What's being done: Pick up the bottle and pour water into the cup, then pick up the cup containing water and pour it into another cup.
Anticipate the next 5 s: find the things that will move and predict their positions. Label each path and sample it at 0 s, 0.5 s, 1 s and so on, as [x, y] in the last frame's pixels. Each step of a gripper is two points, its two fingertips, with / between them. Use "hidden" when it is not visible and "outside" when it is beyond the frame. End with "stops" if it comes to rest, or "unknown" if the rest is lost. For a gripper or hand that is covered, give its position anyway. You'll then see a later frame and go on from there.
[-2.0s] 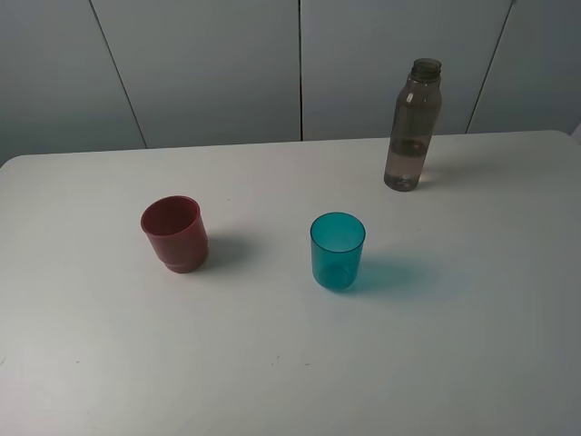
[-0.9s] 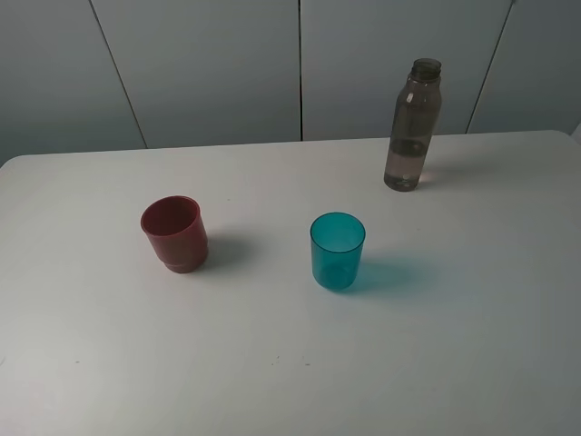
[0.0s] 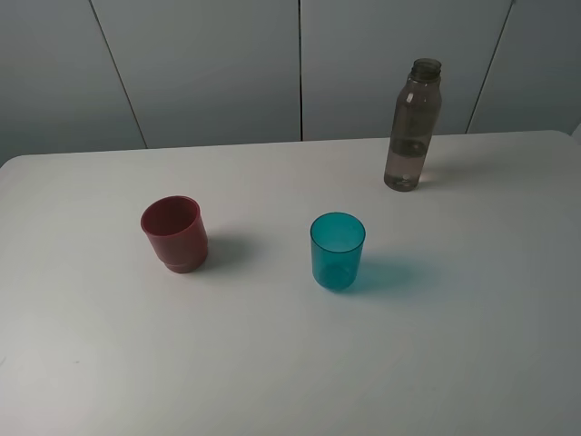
black robot gripper: outside outside outside outside [464, 101]/[520, 78] [436, 122]/[491, 102] [408, 144]/[462, 126] [384, 163]/[437, 147] [379, 156]/[432, 144] [377, 146]/[432, 139] [379, 136]/[434, 133]

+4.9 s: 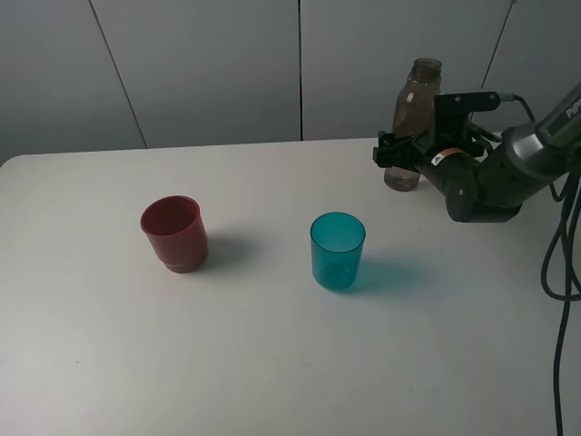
smoky transparent bottle: [413, 125] [413, 125] [413, 125] [412, 126] [415, 134] [422, 134] [418, 137] [414, 150] [417, 163] [417, 168] [416, 169]
black robot gripper: [379, 137]/[434, 134] [377, 134]/[433, 133] [376, 132]/[431, 131] [378, 132]/[429, 130] [387, 141]/[432, 137] [389, 148]/[437, 135] [386, 158]/[433, 133] [395, 173]/[425, 127] [413, 186]/[423, 129] [419, 190]/[419, 132] [420, 192]/[414, 136]

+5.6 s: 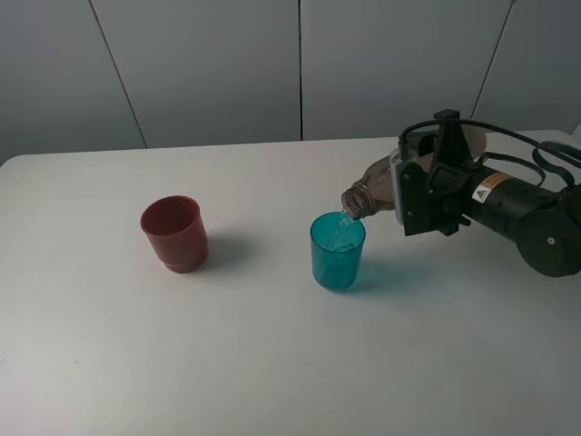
smoky transparent bottle: [414, 172] [412, 169] [409, 167] [408, 161] [408, 157] [402, 149] [396, 146] [393, 148] [390, 141] [393, 108] [373, 102]
black robot gripper: [421, 194]/[408, 140] [420, 192]/[401, 137] [418, 189]/[395, 134] [418, 182]/[390, 128] [419, 177]/[387, 126] [415, 168]/[380, 117] [412, 163]/[373, 115] [407, 165]/[374, 114] [386, 160]/[387, 109] [361, 128]/[407, 104] [343, 114]/[389, 109]

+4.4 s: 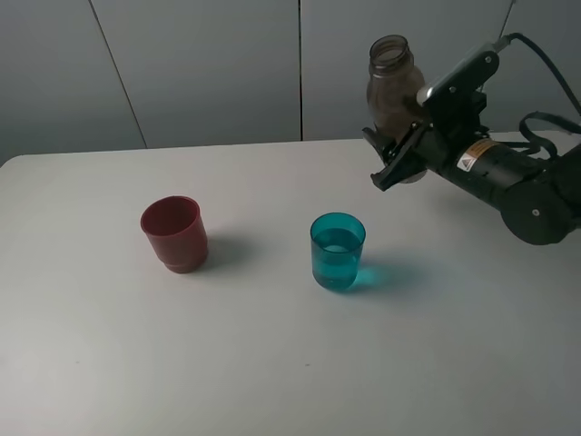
smoky transparent bottle: [398, 110] [373, 102] [375, 106] [375, 113] [374, 117] stops
black robot gripper: [365, 132]/[411, 103] [343, 114]/[389, 108] [347, 117]/[391, 114] [347, 122]/[391, 120] [346, 126]/[390, 122] [341, 129]/[393, 118] [346, 137]/[397, 118] [377, 130]/[436, 96] [370, 216]/[420, 169] [364, 276]/[400, 219] [360, 302]/[389, 245]

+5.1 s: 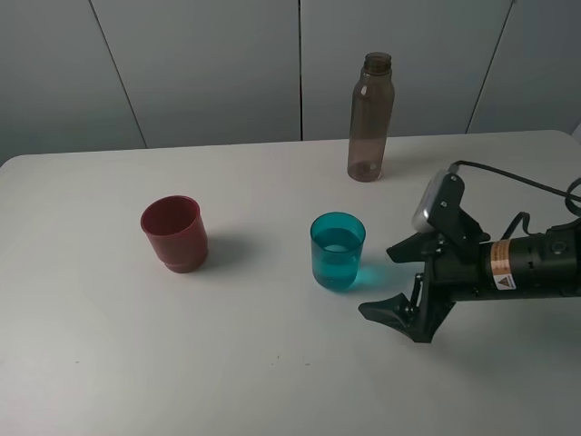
black robot gripper: [359, 308]/[387, 252] [348, 304]/[371, 244] [338, 294]/[364, 235] [331, 288]/[357, 228] [325, 281]/[349, 221] [319, 276]/[342, 215] [317, 276]/[339, 215] [315, 276]/[337, 215] [313, 273]/[338, 216] [311, 274]/[335, 218] [308, 271]/[332, 216]

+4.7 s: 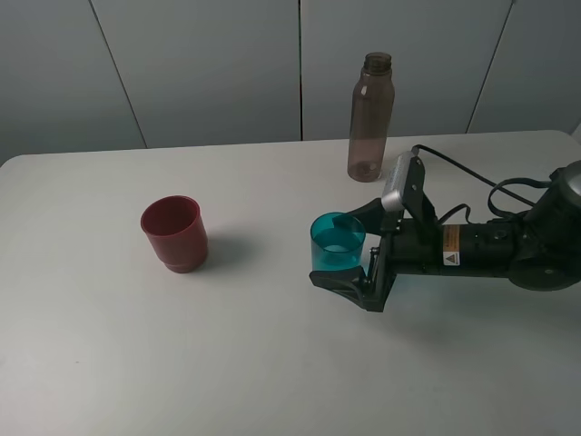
teal transparent cup: [338, 251] [338, 251] [338, 251] [338, 252] [338, 253] [339, 250] [317, 202] [296, 154] [260, 132] [217, 126] [197, 126]
black robot gripper: [310, 276]/[333, 220] [307, 268]/[331, 213] [307, 265]/[329, 215] [306, 263]/[327, 217] [306, 261]/[325, 219] [307, 257]/[326, 215] [283, 205]/[310, 166] [258, 152]/[293, 118] [223, 130]/[259, 98] [181, 125]/[216, 95] [163, 129]/[194, 98]

